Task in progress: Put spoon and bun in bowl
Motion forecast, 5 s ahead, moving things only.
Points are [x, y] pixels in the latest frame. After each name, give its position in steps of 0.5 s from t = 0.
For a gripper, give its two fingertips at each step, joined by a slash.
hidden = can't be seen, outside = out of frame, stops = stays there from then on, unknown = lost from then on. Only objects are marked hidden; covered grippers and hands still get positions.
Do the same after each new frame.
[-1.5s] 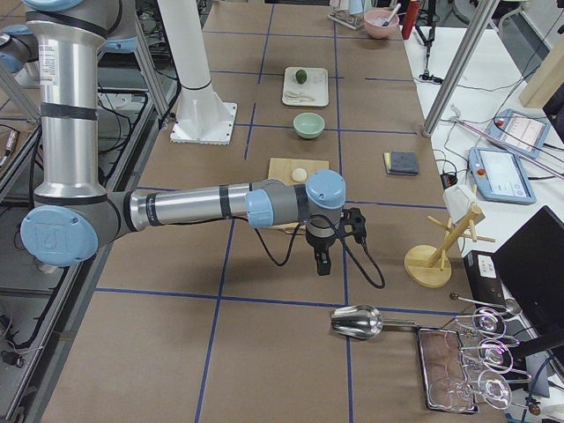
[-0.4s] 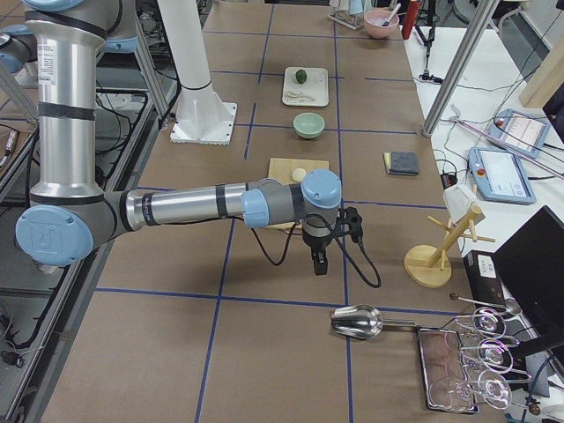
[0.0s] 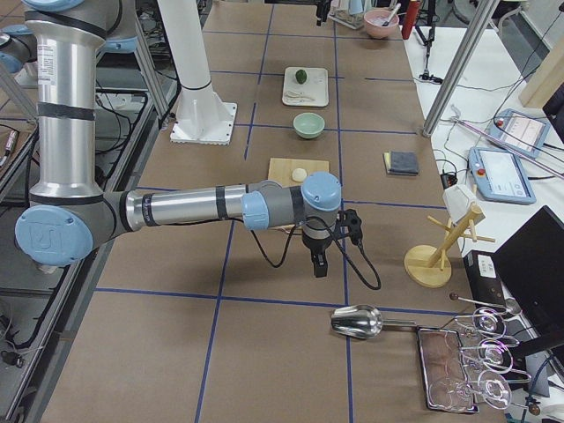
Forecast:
white spoon: [298, 95] [298, 95] [298, 95] [298, 95] [298, 95] [299, 95] [300, 95] [302, 95] [307, 102] [315, 112] [316, 119]
left gripper (near arm): [321, 277]/[321, 272] [320, 277]/[320, 272] [318, 277]/[318, 272] [317, 277]/[317, 272] [316, 276]/[316, 272] [316, 275]/[316, 270] [316, 273]/[316, 269] [316, 272]/[316, 267] [317, 269]/[317, 265] [315, 257]/[315, 253] [308, 227]/[310, 222]
right gripper (far arm): [319, 26]/[323, 21] [314, 49]/[316, 44] [309, 73]/[310, 68] [304, 94]/[304, 89] [302, 97]/[302, 92] [302, 98]/[302, 93] [304, 97]/[304, 93] [305, 97]/[305, 93] [310, 103]/[310, 100] [319, 112]/[319, 109] [318, 106]/[321, 101]

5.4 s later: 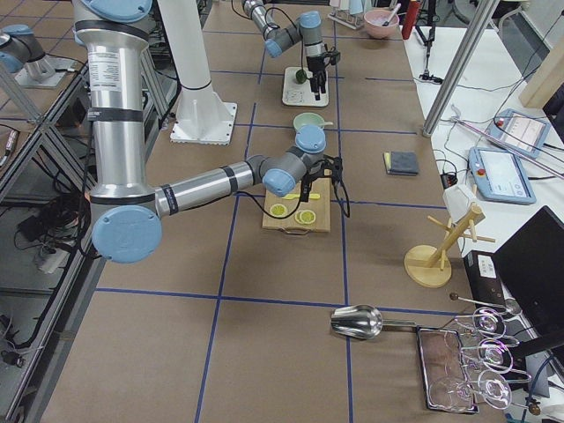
round white bun: hidden hidden hidden [300, 173] [303, 156] [307, 139] [308, 126] [305, 129] [304, 129] hidden hidden
left gripper (near arm): [303, 202]/[306, 197] [300, 194]/[304, 189] [297, 187]/[302, 181] [295, 178]/[300, 172] [299, 159]/[304, 154] [303, 140]/[308, 136] [306, 124]/[311, 121] [301, 121]/[308, 119] [299, 124]/[307, 120] [302, 141]/[310, 137] [311, 171]/[315, 167]
right gripper (far arm): [317, 100]/[323, 93] [316, 96]/[322, 89] [315, 91]/[321, 84] [314, 87]/[321, 80] [314, 81]/[322, 74] [315, 75]/[324, 68] [316, 70]/[325, 63] [316, 70]/[325, 63] [316, 70]/[325, 63] [319, 58]/[329, 51] [327, 36]/[336, 30]

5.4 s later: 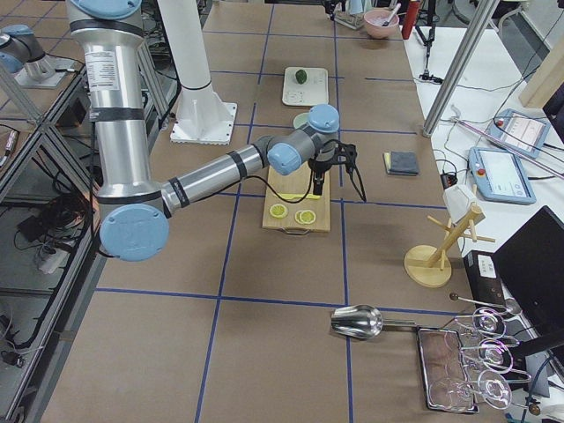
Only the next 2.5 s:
left gripper (near arm): [317, 195]/[319, 190] [322, 220]/[324, 216] [326, 246]/[330, 242] [328, 262]/[333, 258] stops

